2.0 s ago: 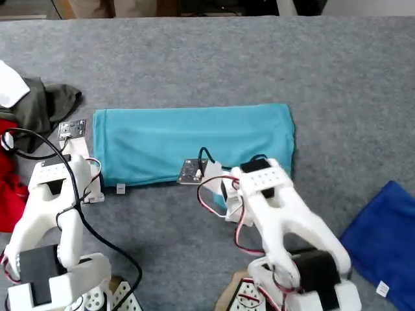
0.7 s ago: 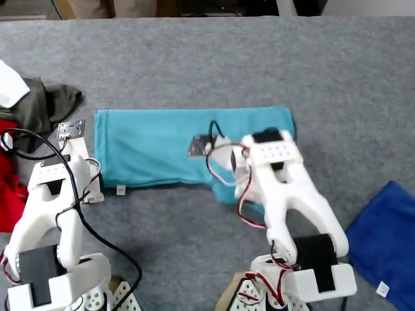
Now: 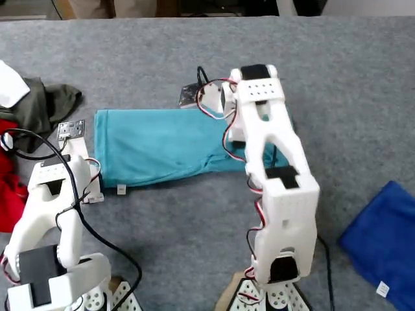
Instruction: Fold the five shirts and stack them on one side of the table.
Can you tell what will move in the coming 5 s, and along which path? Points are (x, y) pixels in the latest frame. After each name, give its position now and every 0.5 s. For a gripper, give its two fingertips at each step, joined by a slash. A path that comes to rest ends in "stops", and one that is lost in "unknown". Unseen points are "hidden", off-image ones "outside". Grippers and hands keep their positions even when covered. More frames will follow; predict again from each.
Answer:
left gripper: (85, 196)/(93, 196) (85, 196)/(93, 196) (85, 196)/(93, 196) (85, 196)/(93, 196) (85, 196)/(93, 196) (85, 196)/(93, 196) (79, 183)/(92, 180) (74, 170)/(92, 165) (67, 151)/(103, 141) (80, 149)/(110, 142) (92, 144)/(110, 143)
right gripper: (244, 144)/(239, 145) (242, 127)/(235, 128) (237, 140)/(231, 141) (236, 148)/(229, 150) (247, 140)/(241, 141) (258, 132)/(252, 132) (262, 133)/(256, 134) (266, 135)/(260, 136) (271, 172)/(265, 171) (289, 183)/(283, 182) (299, 183)/(293, 181)

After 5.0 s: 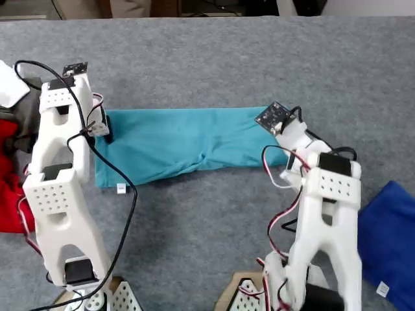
teal shirt: (189, 143) (183, 144) (186, 142) (209, 138) (230, 135) (235, 135) (235, 141) stops
left gripper: (92, 144)/(110, 143) (96, 147)/(101, 146) (114, 130)/(118, 130) (177, 120)/(182, 121) (241, 130)/(245, 132) (259, 135)/(265, 137) (241, 109)/(254, 112) (193, 110)/(207, 108) (197, 112)/(212, 111) (196, 115)/(207, 114) (192, 117)/(197, 117)
right gripper: (299, 183)/(293, 181) (302, 185)/(296, 183) (315, 190)/(309, 189) (340, 192)/(334, 190) (346, 192)/(340, 190) (346, 192)/(340, 190) (345, 192)/(339, 190) (309, 146)/(300, 146) (287, 137)/(278, 138) (278, 134)/(269, 135) (275, 133)/(266, 134)

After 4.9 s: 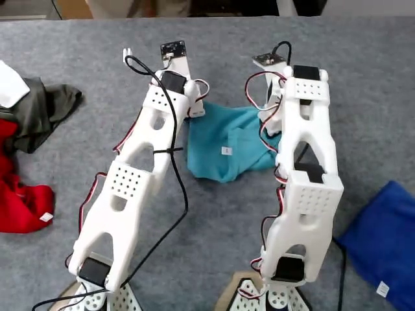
teal shirt: (233, 141) (233, 141) (233, 141) (234, 143) (235, 144) (237, 145) (238, 147) stops
left gripper: (193, 117)/(197, 117) (190, 118)/(195, 117) (176, 119)/(182, 118) (156, 121)/(161, 119) (154, 121)/(160, 119) (154, 121)/(160, 119) (154, 121)/(160, 119) (145, 119)/(150, 117) stops
right gripper: (278, 134)/(269, 135) (263, 128)/(255, 130) (247, 126)/(239, 128) (237, 134)/(230, 136) (243, 138)/(235, 140) (260, 152)/(252, 154) (274, 160)/(267, 160) (254, 138)/(246, 140) (253, 141)/(246, 142) (261, 150)/(254, 152) (280, 175)/(272, 175)

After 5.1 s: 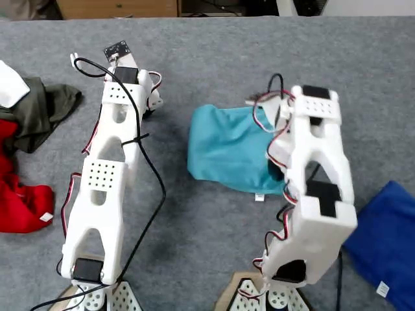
teal shirt: (240, 148) (240, 148) (240, 148) (240, 148) (235, 144) (234, 144) (235, 142) stops
left gripper: (143, 119)/(148, 117) (143, 119)/(148, 117) (178, 122)/(183, 121) (213, 125)/(218, 126) (197, 122)/(202, 122) (186, 111)/(195, 110) (191, 120)/(198, 119) (188, 122)/(193, 122) (188, 116)/(194, 116) (189, 118)/(195, 117) (186, 112)/(198, 111)
right gripper: (283, 179)/(276, 179) (305, 164)/(298, 163) (304, 166)/(297, 165) (304, 168)/(297, 167) (290, 163)/(283, 163) (278, 124)/(270, 124) (273, 123)/(265, 124) (273, 116)/(266, 117) (270, 127)/(262, 128) (278, 159)/(270, 160) (290, 150)/(281, 149)

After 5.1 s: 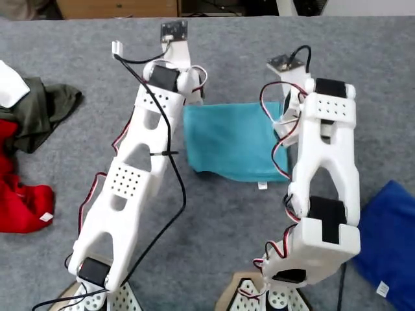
teal shirt: (236, 141) (236, 141) (236, 141) (235, 141) (234, 139) (265, 137) (347, 175) (396, 236) (403, 249) (405, 255) (405, 257)
left gripper: (185, 111)/(199, 109) (184, 122)/(203, 121) (182, 133)/(207, 132) (191, 130)/(204, 130) (200, 124)/(205, 124) (226, 123)/(231, 124) (296, 167)/(300, 168) (360, 233)/(362, 236) (357, 237)/(360, 242) (277, 183)/(286, 191) (186, 124)/(197, 126)
right gripper: (292, 146)/(283, 145) (285, 146)/(272, 144) (278, 146)/(261, 142) (271, 143)/(261, 141) (267, 140)/(261, 140) (305, 139)/(299, 137) (391, 200)/(387, 196) outside outside outside outside

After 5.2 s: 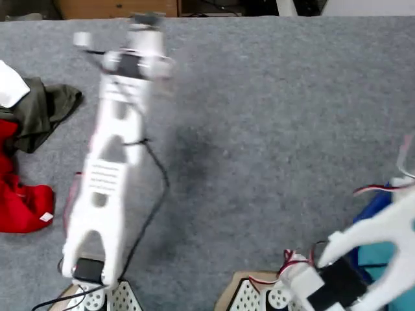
red shirt: (12, 191) (12, 191) (12, 190) (12, 179) (29, 144) (112, 156) (149, 176) (155, 187) (159, 184) (164, 181) (169, 177)
left gripper: (149, 100)/(162, 100) outside outside outside (29, 127)/(33, 125) (159, 153)/(164, 155) (176, 176)/(192, 179) (101, 170)/(132, 167) (52, 195)/(75, 185) (59, 202)/(70, 196) (57, 201)/(62, 198)
right gripper: outside outside (286, 184)/(274, 183) (283, 187)/(272, 186) (284, 186)/(273, 186) (295, 188)/(283, 185) (311, 186)/(297, 180) (262, 167)/(247, 165) (184, 155)/(173, 156) (190, 146)/(183, 149) (211, 136)/(205, 138)

